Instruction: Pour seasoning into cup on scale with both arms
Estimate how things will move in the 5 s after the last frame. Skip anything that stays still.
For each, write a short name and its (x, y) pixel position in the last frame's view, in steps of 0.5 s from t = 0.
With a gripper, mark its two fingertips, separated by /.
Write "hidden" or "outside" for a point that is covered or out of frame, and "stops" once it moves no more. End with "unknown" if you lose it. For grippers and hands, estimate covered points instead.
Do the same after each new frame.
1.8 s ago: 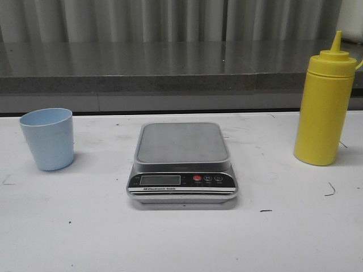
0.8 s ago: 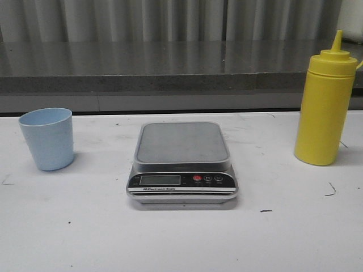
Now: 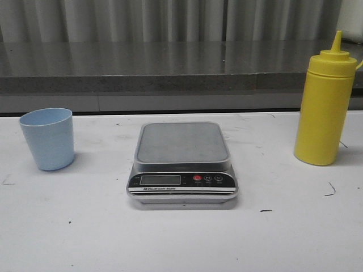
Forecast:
light blue plastic cup: (49, 139) (49, 139) (49, 139) (49, 139) (49, 139) (49, 139) (85, 111) (124, 88) (166, 94) (170, 106) (171, 114)
robot's left gripper: outside outside outside outside/(2, 76) (9, 113)/(40, 115) (22, 121)/(35, 122) (30, 113)/(31, 113) (108, 66)/(110, 66) (148, 80)/(150, 80) (152, 91)/(153, 92) (147, 94)/(159, 95)

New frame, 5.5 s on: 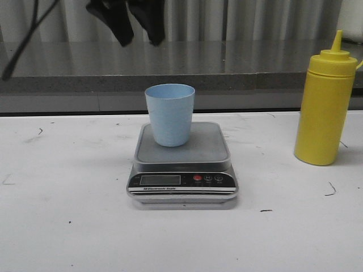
yellow squeeze bottle: (324, 106) (324, 106) (324, 106) (324, 106) (324, 106) (324, 106) (324, 106) (322, 104) (324, 92) (306, 49) (284, 33)
robot's left gripper: (129, 35)/(151, 36) outside outside stops
robot's right gripper: outside outside outside outside outside (337, 123)/outside (310, 137)/(346, 139) (293, 108)/(326, 109) (297, 106)/(327, 104) (295, 67)/(317, 47) (259, 64)/(264, 38)

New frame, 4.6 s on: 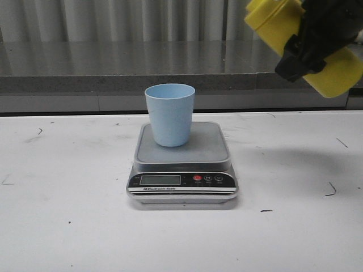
yellow squeeze bottle: (302, 40) (280, 32) (259, 24) (240, 16) (240, 19) (301, 18) (329, 64) (313, 88) (314, 97) (315, 100) (322, 103)
robot's right gripper: (285, 63)/(303, 41) (260, 63)/(263, 36) (257, 46)/(248, 18) (246, 27)/outside (247, 30)/(235, 1) (292, 37)/(311, 13) (312, 80)/(340, 71) (289, 101)/(314, 96) (291, 104)/(317, 103) (292, 111)/(320, 109) (303, 115)/(335, 113)

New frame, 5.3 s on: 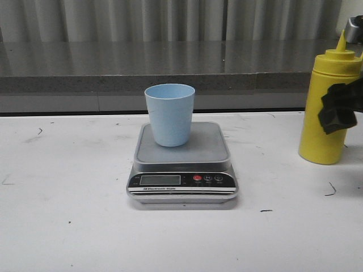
robot's right gripper: (331, 115)/outside outside outside stops

